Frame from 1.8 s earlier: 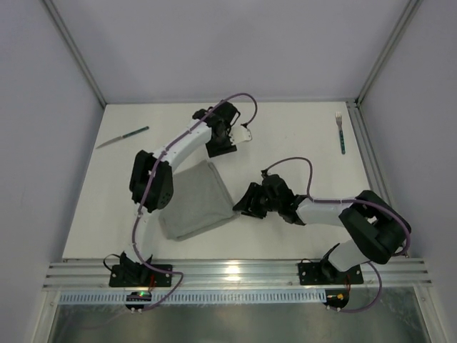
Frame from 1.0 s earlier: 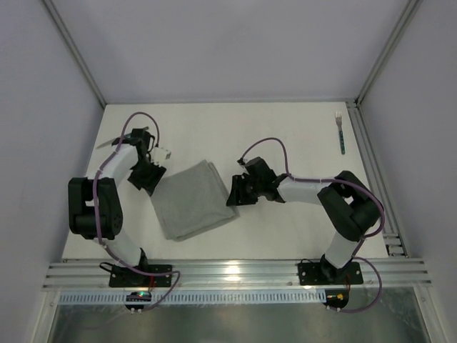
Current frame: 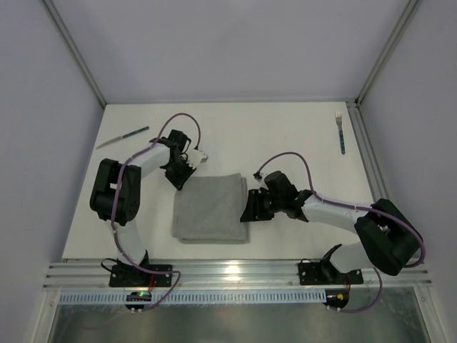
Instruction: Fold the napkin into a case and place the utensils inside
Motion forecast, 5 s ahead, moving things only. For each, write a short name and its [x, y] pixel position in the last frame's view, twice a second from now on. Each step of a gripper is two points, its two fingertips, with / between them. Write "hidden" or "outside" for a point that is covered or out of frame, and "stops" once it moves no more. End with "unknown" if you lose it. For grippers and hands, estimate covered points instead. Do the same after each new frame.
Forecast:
robot's left gripper: [180, 189]/[181, 190] [179, 176]/[186, 182] [183, 182]/[192, 187] [193, 187]/[193, 187] [186, 182]/[194, 187] [176, 201]/[182, 213] [187, 246]/[184, 253] [192, 245]/[185, 252] [188, 239]/[183, 245] [184, 237]/[184, 237] [183, 238]/[183, 238]
robot's right gripper: [241, 219]/[248, 219] [247, 187]/[255, 188] [244, 185]/[250, 186] [246, 185]/[246, 185] [245, 184]/[251, 184] [243, 209]/[250, 208] [245, 234]/[251, 234] [245, 236]/[250, 236] [243, 237]/[248, 237] stops

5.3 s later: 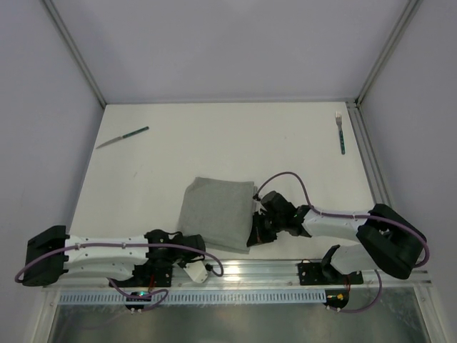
gray cloth napkin: [218, 214] [218, 214] [218, 214] [219, 215] [222, 218] [227, 218] [236, 215] stops
robot's left gripper: [184, 239]/[182, 242] [185, 241]/[177, 252] [170, 214]/[171, 229] [179, 194]/[187, 200] [188, 198]/[193, 201] [223, 183]/[226, 187] [203, 168]/[212, 175] [186, 207]/[198, 214] [197, 201]/[205, 204] [194, 191]/[205, 195] [202, 199]/[207, 201]
robot's right gripper: [248, 244]/[248, 244] [243, 244]/[250, 243] [251, 204]/[262, 205] [249, 189]/[261, 190] [253, 191]/[254, 191] [267, 222]/[274, 224] [261, 190]/[273, 191] [249, 178]/[259, 178] [252, 181]/[255, 181] [255, 184]/[262, 184] [256, 184]/[263, 184]

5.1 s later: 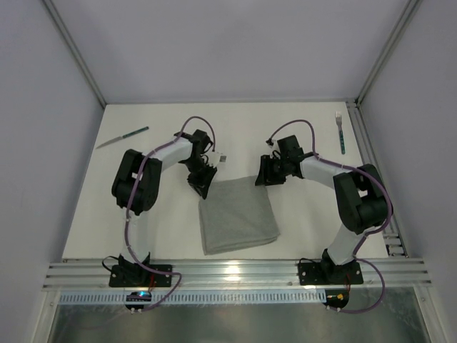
gray cloth napkin: [238, 216] [237, 214] [236, 214] [237, 217] [239, 219] [239, 219] [239, 219] [239, 219] [239, 220] [238, 225] [237, 228]
robot's left gripper: [205, 198]/[206, 198] [208, 192]/[208, 192] [206, 199]/[206, 199] [206, 208]/[206, 208] [205, 212]/[205, 212] [208, 209]/[208, 209] [208, 209]/[208, 209] [207, 209]/[207, 209] [206, 209]/[206, 209] [202, 209]/[202, 209] [199, 211]/[198, 215]
robot's right gripper: [256, 184]/[264, 184] [262, 185]/[266, 185] [252, 213]/[252, 213] [257, 209]/[257, 209] [257, 174]/[262, 175] [229, 167]/[239, 164] [237, 186]/[244, 179] [233, 190]/[236, 184] [236, 187]/[236, 187] [241, 191]/[241, 191] [245, 199]/[245, 199]

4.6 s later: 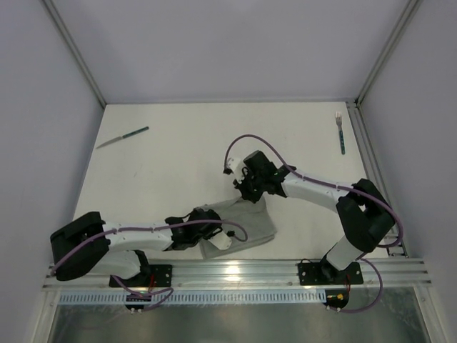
robot's left gripper: [201, 210]/[201, 211] [198, 211]/[194, 223] [199, 213]/[200, 228] [207, 216]/[212, 226] [209, 221]/[209, 221] [202, 224]/[202, 224] stops
robot's right gripper: [244, 197]/[244, 197] [246, 200]/[246, 200] [246, 202]/[246, 202] [245, 204]/[245, 204] [245, 204]/[245, 204] [244, 205]/[251, 200] [251, 199]/[260, 198] [254, 205]/[254, 205] [259, 217]/[259, 217] [257, 212]/[267, 214] [254, 211]/[260, 213]

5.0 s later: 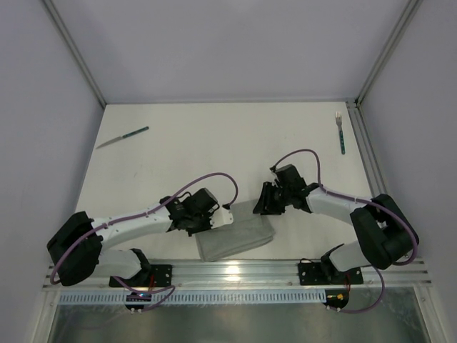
robot's left gripper: [199, 226]/[199, 226] [199, 224]/[199, 224] [203, 223]/[203, 223] [214, 236]/[214, 236] [214, 238]/[214, 238] [214, 239]/[214, 240] [222, 230]/[222, 239] [212, 214]/[212, 215] [205, 232]/[205, 233] [207, 229]/[208, 230] [214, 234]/[214, 236]
robot's right gripper: [254, 211]/[260, 213] [254, 201]/[254, 201] [253, 194]/[253, 194] [255, 197]/[255, 197] [257, 190]/[266, 191] [245, 195]/[248, 195] [251, 200]/[251, 200] [251, 199]/[252, 199] [254, 196]/[255, 196] [260, 203]/[260, 203] [260, 201]/[265, 201]

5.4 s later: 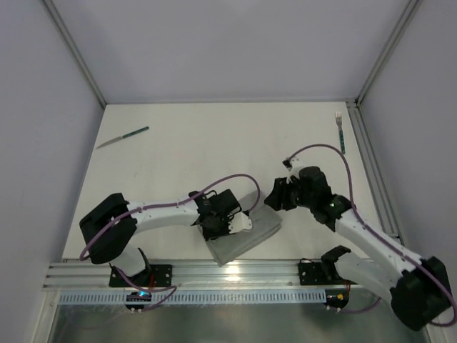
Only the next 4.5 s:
robot's left gripper: [214, 236]/[215, 239] [214, 236]/[214, 239] [213, 236]/[213, 239] [213, 236]/[213, 239] [213, 236]/[213, 239] [213, 234]/[214, 240] [216, 230]/[212, 243] [216, 228]/[208, 247] [216, 236]/[203, 261] [219, 260]/[207, 276]
robot's right gripper: [265, 201]/[274, 199] [279, 211]/[279, 193] [283, 245]/[275, 231] [279, 233]/[273, 221] [277, 234]/[272, 224] [274, 230]/[274, 230] [270, 237]/[270, 237] [269, 238]/[269, 238] [266, 233]/[266, 233] [265, 232]/[265, 232]

